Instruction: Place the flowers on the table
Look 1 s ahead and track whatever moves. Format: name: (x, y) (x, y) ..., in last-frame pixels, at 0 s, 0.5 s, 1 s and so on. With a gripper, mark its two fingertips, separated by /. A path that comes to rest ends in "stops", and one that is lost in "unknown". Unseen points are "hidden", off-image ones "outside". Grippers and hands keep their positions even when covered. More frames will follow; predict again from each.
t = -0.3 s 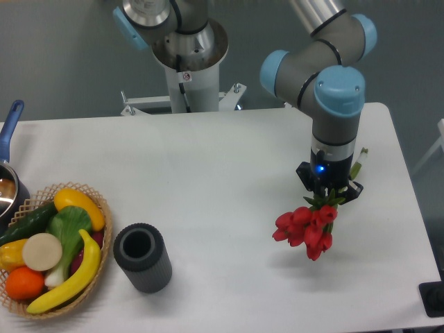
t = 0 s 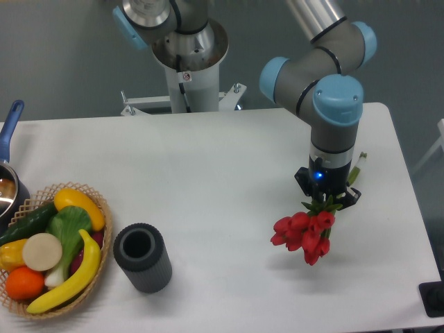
red tulip bouquet: (315, 217) (305, 232) (292, 267)
black robot gripper: (321, 202)/(330, 207) (311, 216)/(321, 221) (288, 234)/(323, 250)

